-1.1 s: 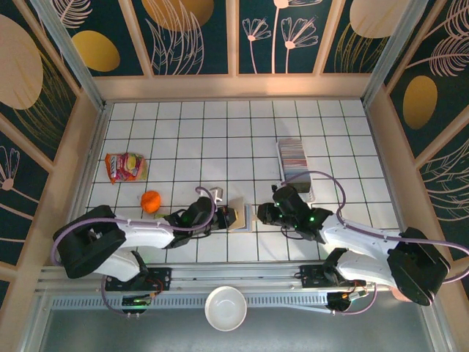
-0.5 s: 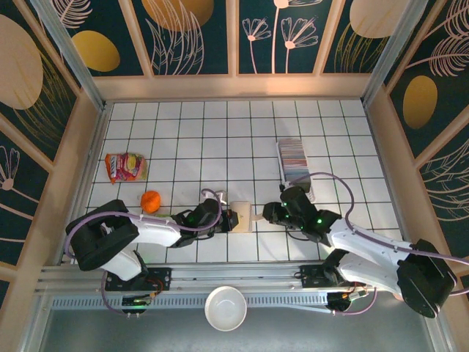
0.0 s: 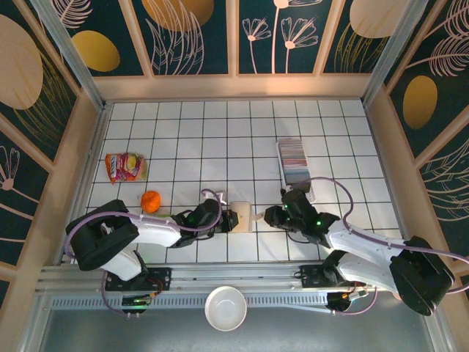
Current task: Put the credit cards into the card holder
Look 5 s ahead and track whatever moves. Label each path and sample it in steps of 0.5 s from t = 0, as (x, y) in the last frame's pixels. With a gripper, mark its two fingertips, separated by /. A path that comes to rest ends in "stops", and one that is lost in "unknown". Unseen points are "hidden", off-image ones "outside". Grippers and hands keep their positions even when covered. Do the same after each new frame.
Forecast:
robot's left gripper: (238, 218)/(238, 218) (237, 218)/(237, 218) (237, 218)/(237, 218) (237, 219)/(237, 219) (236, 219)/(236, 219) (236, 219)/(236, 219) (236, 219)/(236, 219) (229, 217)/(229, 217) (149, 164)/(175, 155) (102, 193)/(128, 178) (104, 181)/(131, 169)
robot's right gripper: (266, 215)/(269, 216) (263, 213)/(267, 214) (265, 214)/(265, 214) (254, 214)/(254, 214) (243, 217)/(243, 217) (241, 216)/(241, 216) (239, 217)/(239, 217) (239, 216)/(240, 217) (244, 155)/(266, 151) (324, 155)/(353, 159) (313, 167)/(338, 169)

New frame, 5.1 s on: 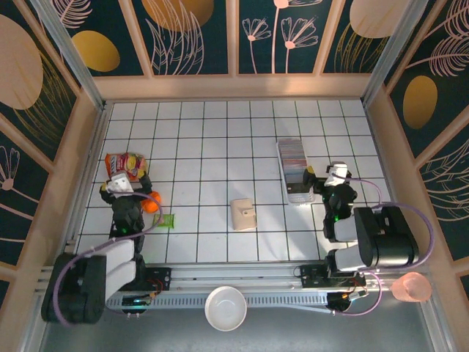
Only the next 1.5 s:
robot's left gripper: (110, 180)/(137, 171) (124, 167)/(150, 163) (124, 159)/(150, 155) (124, 159)/(150, 155)
robot's right gripper: (312, 167)/(337, 168) (316, 156)/(342, 159) stops

